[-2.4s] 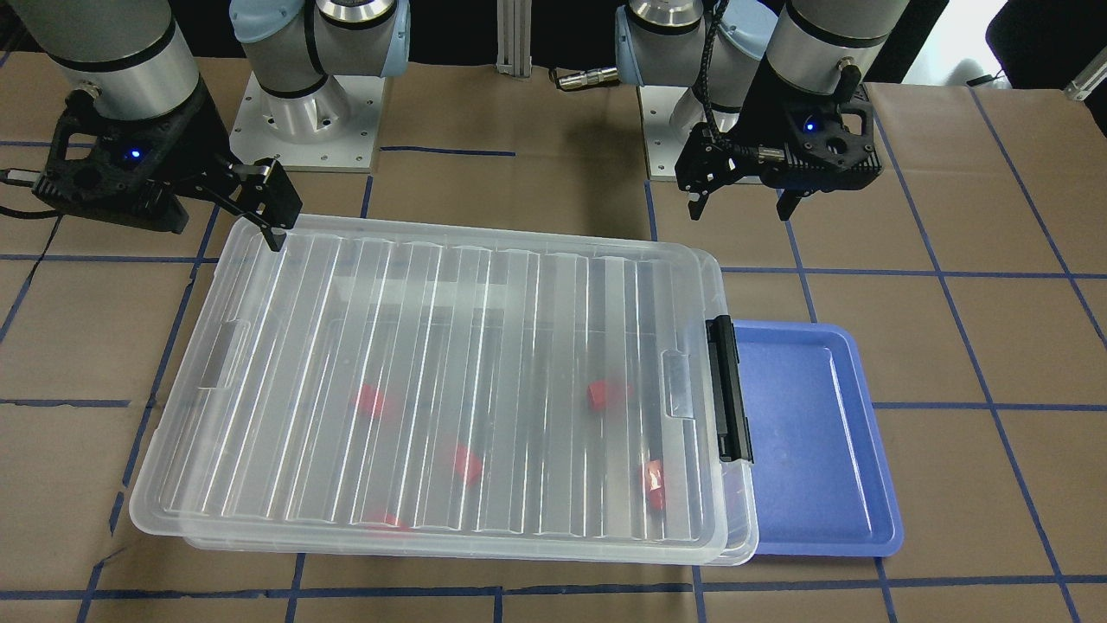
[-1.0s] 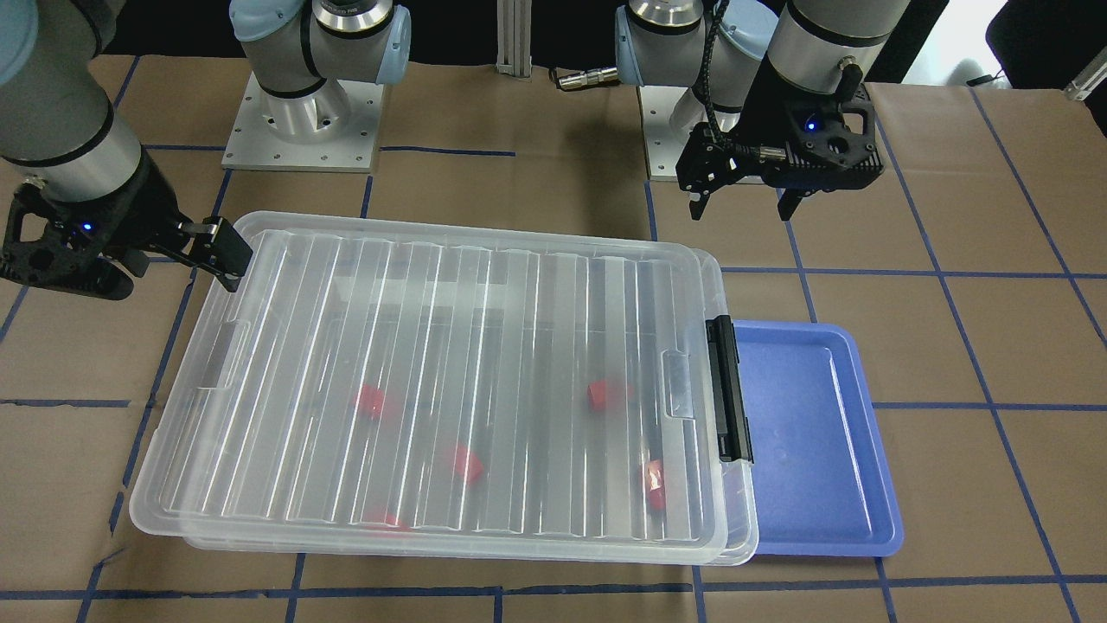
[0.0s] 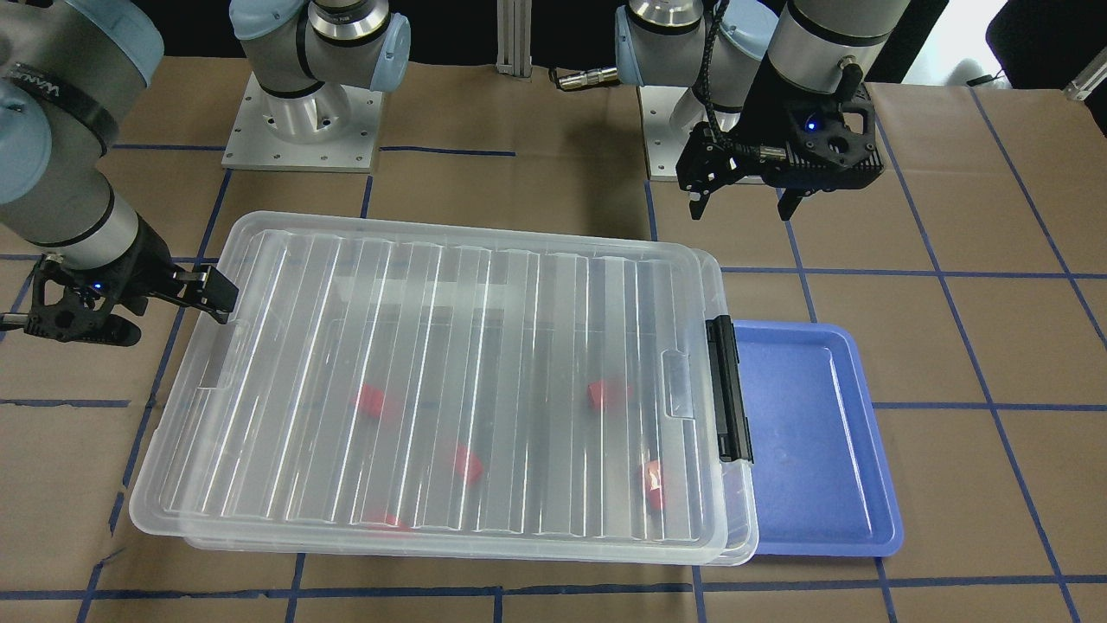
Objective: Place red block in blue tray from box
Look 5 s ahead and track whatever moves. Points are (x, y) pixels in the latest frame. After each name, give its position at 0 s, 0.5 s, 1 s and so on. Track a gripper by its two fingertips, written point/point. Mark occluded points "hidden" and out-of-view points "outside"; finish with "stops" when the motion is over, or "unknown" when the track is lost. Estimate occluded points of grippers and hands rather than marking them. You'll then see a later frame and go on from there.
clear plastic box lid: (448, 384) (394, 381) (339, 378) (285, 375) (265, 374) stops
red block: (605, 395) (605, 395) (605, 395) (605, 395) (605, 395) (605, 395) (605, 395) (605, 395) (606, 395) (611, 396) (632, 394)
robot's left gripper: (777, 216)/(697, 214) (777, 215)/(697, 214) (777, 215)/(696, 214) (772, 224)/(692, 212) (764, 266)/(700, 218) (726, 321)/(690, 258) (666, 385)/(640, 323) (636, 418)/(613, 362) (618, 429)/(598, 375) (611, 420)/(602, 394) (621, 403)/(613, 381)
robot's right gripper: (222, 315)/(145, 307) (177, 310)/(99, 307) (110, 297)/(30, 297) (52, 278)/outside (30, 272)/outside (33, 250)/outside (188, 224)/(103, 203) (270, 217)/(182, 203) stops

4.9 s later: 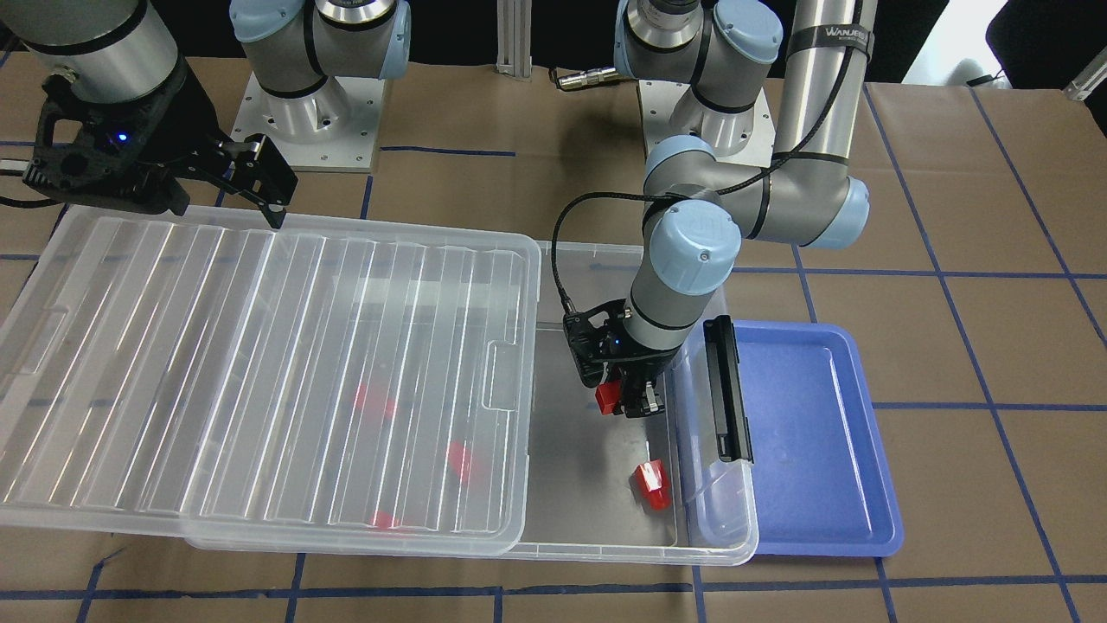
clear plastic box lid: (265, 374) (265, 374) (265, 374) (268, 374) (281, 375) (293, 375) (316, 377) (367, 380) (401, 382) (433, 384) (448, 384)
red block: (614, 396) (702, 386) (791, 376) (846, 373) (825, 389) (804, 405) (789, 417) stops
robot's left gripper: (617, 409)/(609, 387) (674, 377)/(662, 352) (816, 376)/(800, 348) (848, 396)/(838, 371) (802, 423)/(796, 400) (791, 440)/(783, 401) (809, 436)/(788, 373) (830, 367)/(788, 301) (833, 292)/(760, 243) (791, 249)/(702, 238) (779, 226)/(692, 226)
robot's right gripper: (276, 220)/(188, 208) (261, 223)/(171, 212) (96, 232)/(6, 224) outside outside (22, 310)/outside (77, 302)/(13, 293) (128, 305)/(63, 298) (177, 309)/(110, 301) (185, 311)/(113, 304) (178, 281)/(99, 266)

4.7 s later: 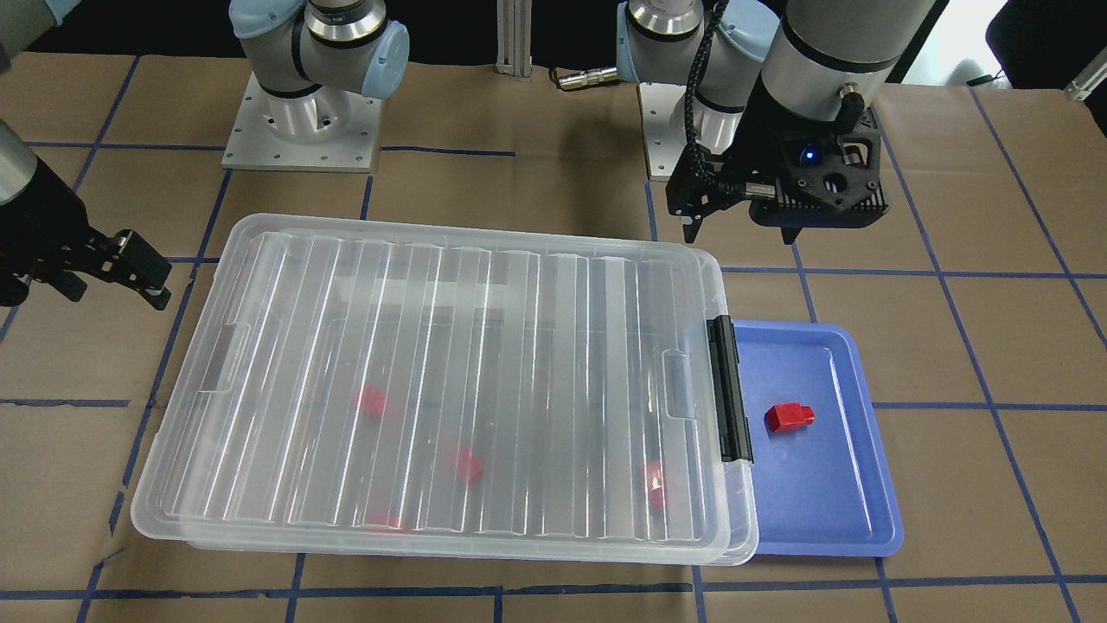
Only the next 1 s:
robot's left gripper: (781, 238)/(692, 236) (782, 216)/(696, 216) (779, 219)/(695, 217)
robot's right gripper: (165, 303)/(88, 293) (238, 266)/(155, 248) (286, 260)/(201, 242)

